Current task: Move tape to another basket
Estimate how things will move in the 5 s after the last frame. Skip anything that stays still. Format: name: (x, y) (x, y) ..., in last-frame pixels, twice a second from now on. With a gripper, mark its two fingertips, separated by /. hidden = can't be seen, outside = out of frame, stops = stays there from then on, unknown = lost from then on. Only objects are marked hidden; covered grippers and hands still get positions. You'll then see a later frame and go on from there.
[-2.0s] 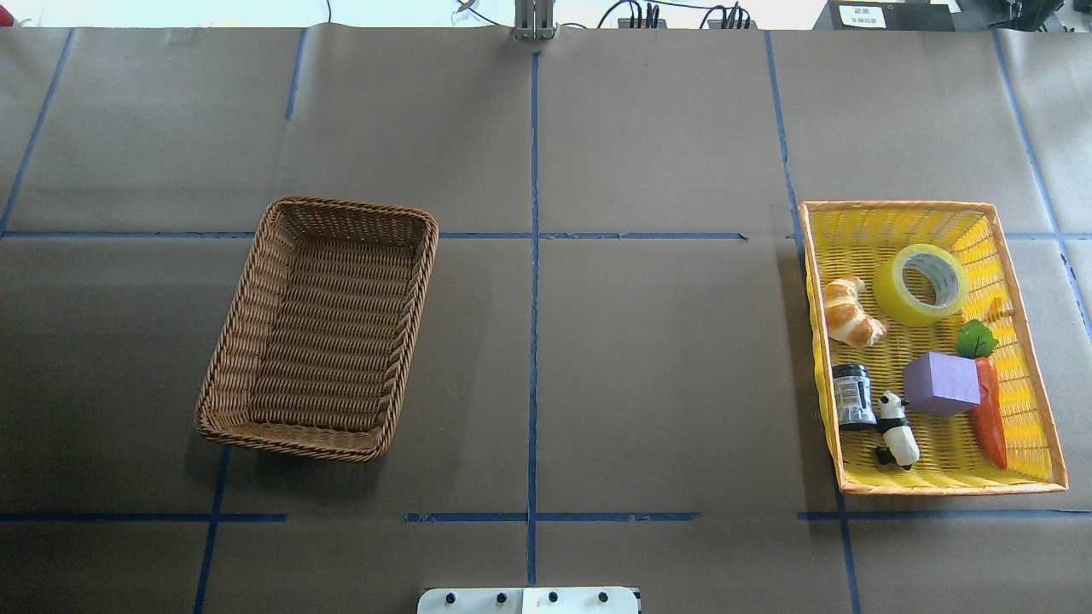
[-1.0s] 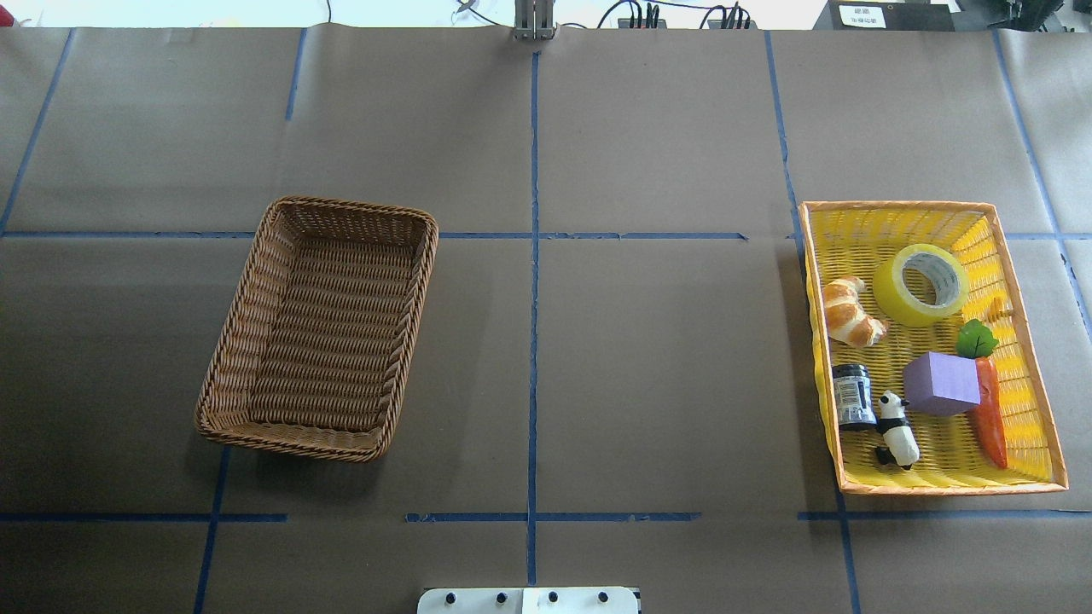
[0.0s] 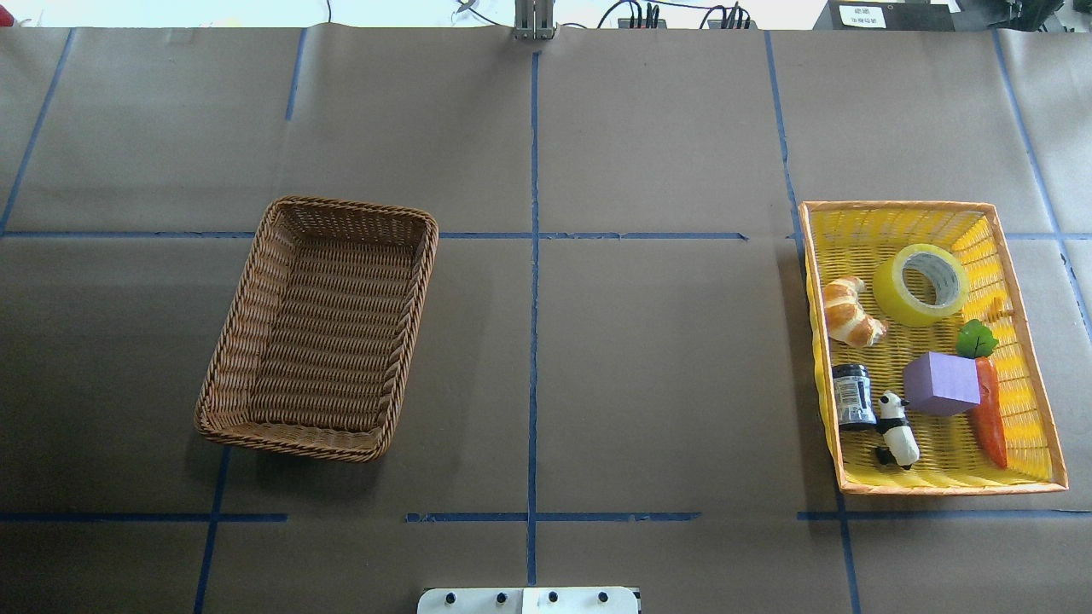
yellow tape roll: (920, 285) (920, 285) (920, 285) (920, 285) (920, 285) (920, 285) (920, 285) (923, 284) (927, 279) (915, 242) (834, 208)
robot's right gripper: outside outside (1026, 230)/(1089, 221) (956, 251)/(1014, 244) (937, 270)/(993, 262) (927, 285)/(982, 275) (921, 287)/(975, 278) (930, 286)/(953, 282) (946, 278)/(957, 277) (938, 244)/(949, 244) (860, 212)/(869, 216)

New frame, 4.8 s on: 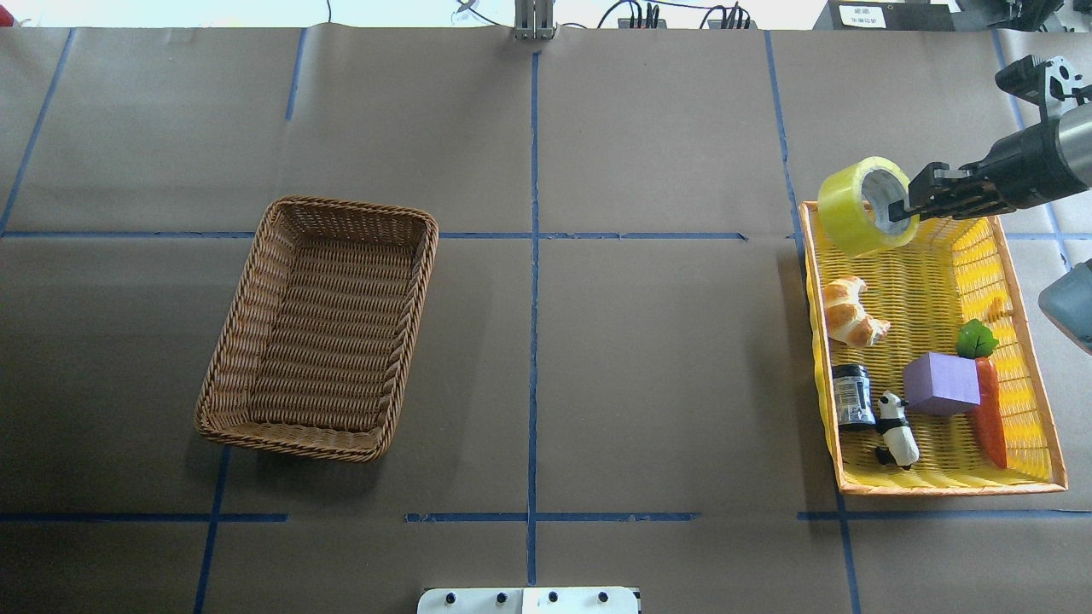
yellow tape roll: (867, 206) (785, 211) (705, 222) (634, 261) (578, 309) (539, 343) (514, 360) (498, 384) (482, 408) (474, 415) (472, 413)
robot's left gripper: outside outside outside/(37, 211) (95, 230)/(130, 195) (181, 239)/(203, 185) (274, 269)/(276, 192) (366, 308)/(343, 208) (405, 341)/(380, 240) (429, 361)/(408, 260) (446, 385)/(428, 284) (458, 390)/(440, 286)
robot's right gripper: (889, 215)/(899, 218) (816, 215)/(823, 221) (720, 240)/(725, 248) (654, 277)/(660, 287) (590, 335)/(596, 344) (556, 372)/(562, 381) (533, 383)/(538, 393) (522, 403)/(526, 413) (498, 437)/(503, 448) stops

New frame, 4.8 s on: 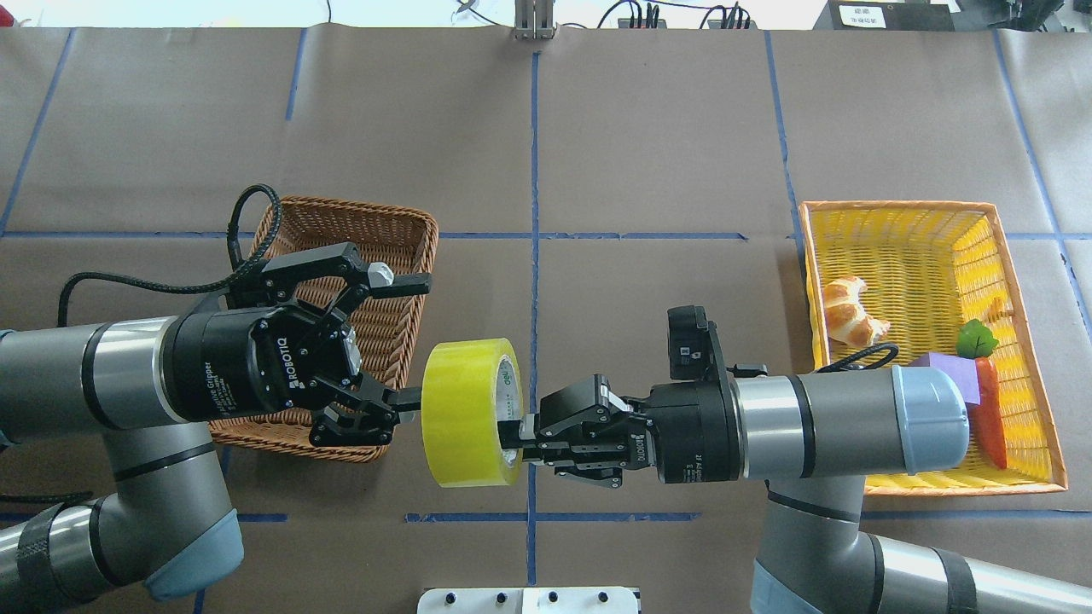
yellow tape roll: (473, 413) (471, 415) (470, 416) (468, 417) (462, 415) (451, 405) (422, 366) (394, 319) (367, 297) (345, 301) (326, 316)
robot's left gripper: (451, 390)/(433, 288) (463, 389)/(445, 285) (470, 381)/(456, 295) (478, 378)/(470, 317) (482, 372)/(478, 339) (481, 368)/(478, 347) (452, 334)/(448, 312) (412, 273)/(412, 254) (397, 264)/(405, 251) (371, 275)/(383, 267) (358, 324)/(371, 322)
robot's right gripper: (492, 436)/(497, 447) (491, 440)/(496, 450) (490, 440)/(495, 450) (489, 441)/(494, 451) (486, 429)/(496, 453) (494, 414)/(513, 466) (505, 394)/(523, 447) (562, 274)/(587, 326) (650, 182)/(694, 215) (747, 151)/(806, 156) (822, 187)/(885, 173)

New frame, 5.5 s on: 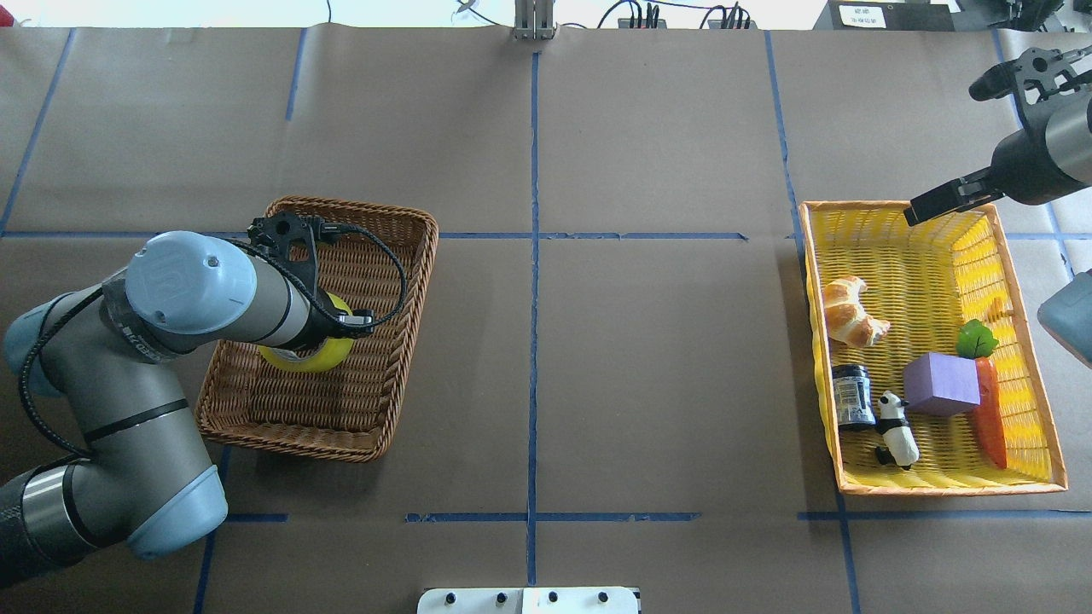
robot's left gripper: (340, 330)/(354, 330) (327, 321)/(351, 322) (290, 302)/(356, 306) (190, 257)/(265, 270) (15, 222)/(89, 236) outside outside outside outside stops
robot's right gripper: (906, 218)/(967, 199) (931, 221)/(991, 204) (955, 217)/(1016, 201) (1073, 232)/outside outside outside outside outside outside stops

